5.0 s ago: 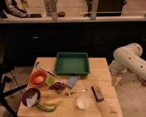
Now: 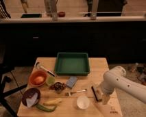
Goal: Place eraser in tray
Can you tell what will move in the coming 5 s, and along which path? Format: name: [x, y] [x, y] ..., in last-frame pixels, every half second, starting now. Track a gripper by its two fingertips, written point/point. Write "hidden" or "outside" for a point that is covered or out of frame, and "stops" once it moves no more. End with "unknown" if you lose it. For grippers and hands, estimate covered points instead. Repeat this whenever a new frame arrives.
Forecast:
robot's right gripper: [104, 104]/[98, 87] [101, 106]/[96, 90] [100, 107]/[95, 91] [100, 106]/[95, 90] [98, 104]/[96, 87] [96, 104]/[97, 89] [97, 103]/[101, 89] [97, 103]/[103, 90] [95, 102]/[101, 90] [94, 103]/[100, 91] [95, 101]/[99, 95]

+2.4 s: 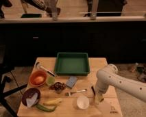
whiteboard eraser: [98, 93] [98, 93] [98, 93] [98, 93] [97, 93] [97, 94] [95, 94] [95, 94] [95, 94] [93, 93] [90, 91]
robot's right gripper: [96, 104]/[97, 88] [96, 104]/[100, 89] [98, 103]/[103, 89] [95, 102]/[102, 90] [94, 103]/[100, 91] [95, 101]/[99, 94] [97, 98]/[97, 97] [97, 97]/[98, 96] [98, 97]/[98, 96] [97, 96]/[97, 95] [97, 95]/[97, 94]

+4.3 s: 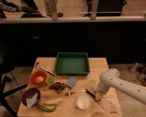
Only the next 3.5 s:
whiteboard eraser: [94, 94] [91, 92] [89, 89] [86, 87] [84, 85] [81, 82] [78, 80] [77, 79]
robot's right gripper: [97, 96]/[97, 95] [97, 95]/[97, 95] [97, 95]/[97, 94] [96, 92]/[96, 91] [93, 89]/[94, 88] [86, 86]/[86, 85] [82, 83]/[82, 82] [79, 80]/[79, 79]

